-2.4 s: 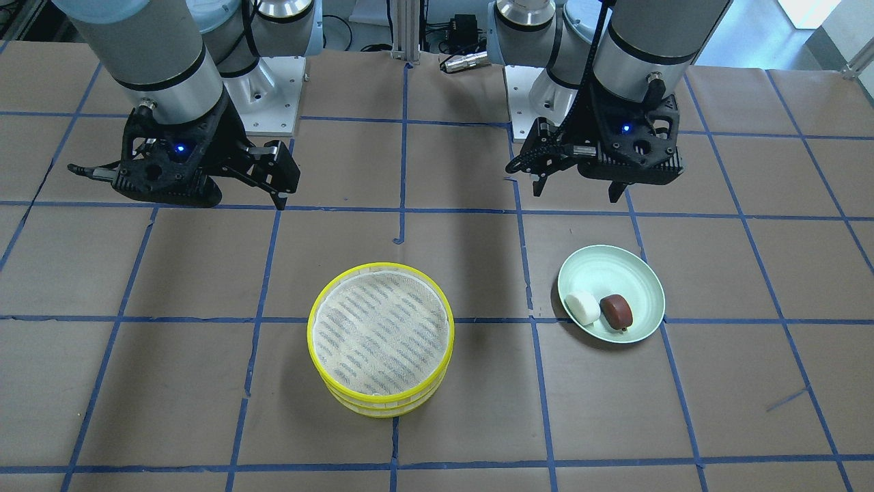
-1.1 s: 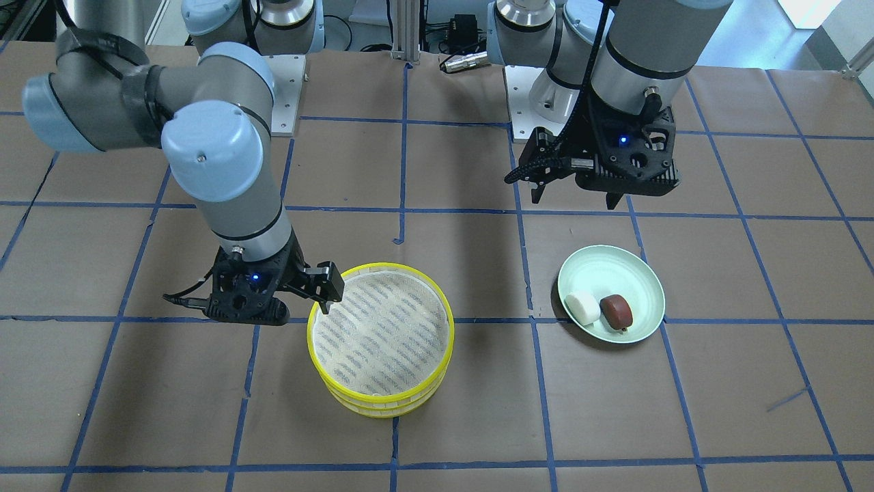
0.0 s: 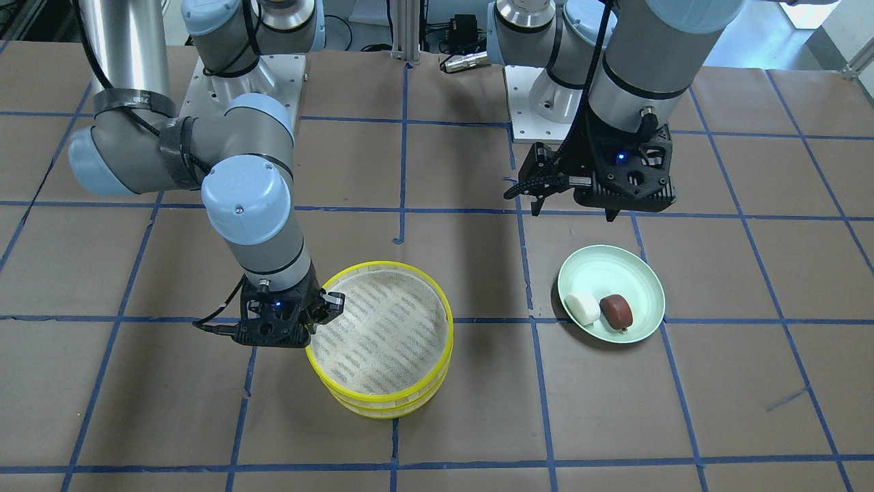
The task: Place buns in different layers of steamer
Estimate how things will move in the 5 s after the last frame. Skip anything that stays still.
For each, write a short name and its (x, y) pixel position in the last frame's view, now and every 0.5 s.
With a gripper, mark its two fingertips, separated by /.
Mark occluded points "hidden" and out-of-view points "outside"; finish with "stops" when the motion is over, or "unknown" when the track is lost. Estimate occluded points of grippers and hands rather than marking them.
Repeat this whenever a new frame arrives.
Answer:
yellow steamer layer with cloth liner: (380, 335) (336, 310) (292, 284) (252, 258) (213, 232) (178, 209) stops
white bun: (582, 307) (582, 307) (582, 307) hidden hidden hidden hidden hidden hidden (522, 316) (440, 318)
robot's left gripper: (604, 217)/(537, 212) (612, 240)/(548, 236) (642, 284)/(592, 283) (626, 311)/(582, 313) (611, 314)/(566, 317) (597, 309)/(565, 311) (586, 305)/(569, 306) (582, 305)/(580, 305) (595, 309)/(593, 309) (533, 322)/(531, 322) (419, 332)/(417, 332)
robot's right gripper: (307, 327)/(302, 327) (274, 300)/(269, 299) (182, 247)/(176, 246) (105, 193)/(99, 192) (93, 193)/(87, 193) stops

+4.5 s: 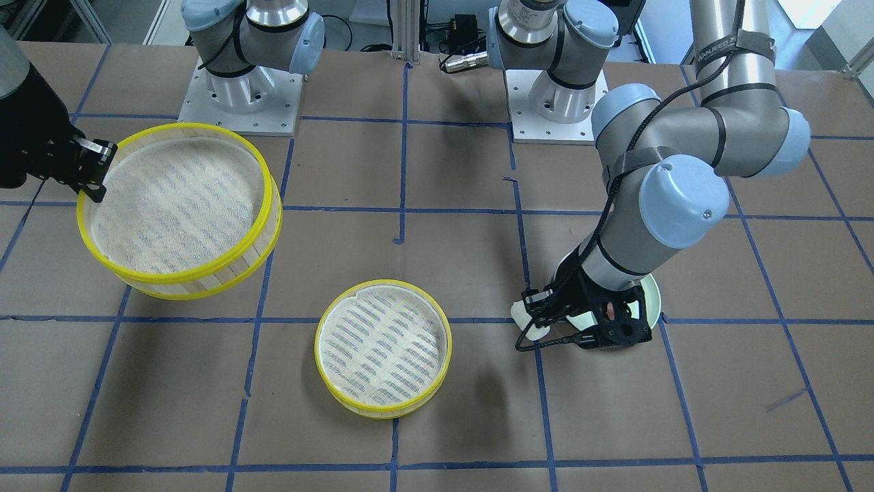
yellow steamer layer with cloth liner: (179, 210) (179, 210) (182, 212) (185, 214) (241, 242) (296, 270) (350, 298) (367, 310) (384, 321) (386, 325) (385, 328)
white bun: (526, 316) (444, 318) (406, 340) (373, 364) (373, 364) (373, 364) (373, 364) hidden hidden hidden hidden
brown bun: hidden (609, 313) (609, 313) (609, 313) (610, 314) (611, 315) (612, 316) (607, 314) (603, 312) (575, 312) (544, 313)
robot's left gripper: (539, 322)/(537, 322) (421, 331)/(419, 331) (410, 341)/(387, 341) (502, 346)/(449, 349) (629, 340)/(580, 346) (632, 319)/(590, 322) (627, 308)/(587, 311) (612, 307)/(602, 308) (608, 305)/(603, 305) (557, 305)/(552, 305) (518, 302)/(513, 302)
robot's right gripper: (95, 195)/(89, 194) (96, 194)/(89, 193) (96, 194)/(90, 193) (104, 195)/(98, 194) (197, 229)/(191, 228) (267, 274)/(262, 272) (280, 280)/(275, 279) (285, 286)/(280, 284) (314, 303)/(309, 301) (314, 309)/(310, 307) (314, 310)/(310, 309)

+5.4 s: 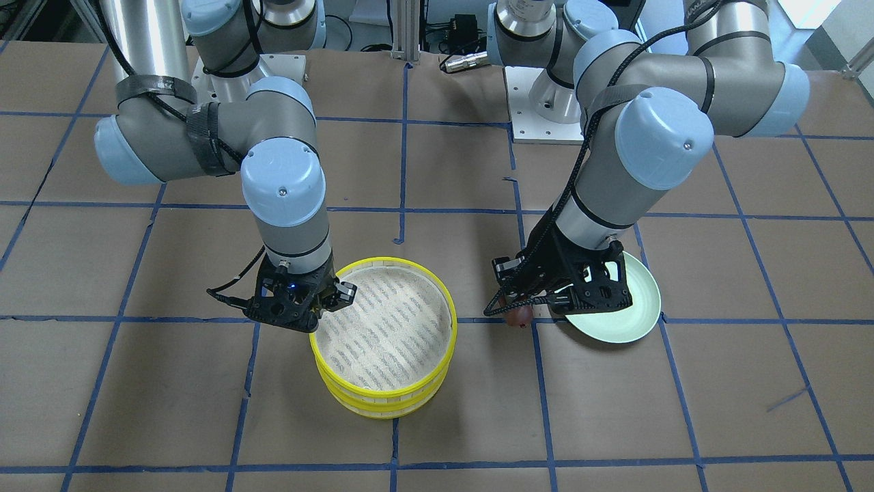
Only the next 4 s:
brown bun: (518, 313) (516, 312) (507, 313) (496, 315) (486, 317) (422, 328) (389, 331) stops
robot's left gripper: (514, 300)/(510, 301) (514, 299)/(509, 299) (514, 299)/(509, 299) (513, 301)/(508, 301) (475, 306)/(470, 307) (404, 320)/(397, 320) (409, 320)/(375, 322) (467, 299)/(406, 304) (563, 235)/(501, 241)
robot's right gripper: (314, 312)/(309, 311) (313, 315)/(308, 314) (312, 317)/(306, 315) (317, 320)/(295, 315) (266, 290)/(221, 282) (244, 223)/(188, 216) (248, 210)/(187, 203) stops

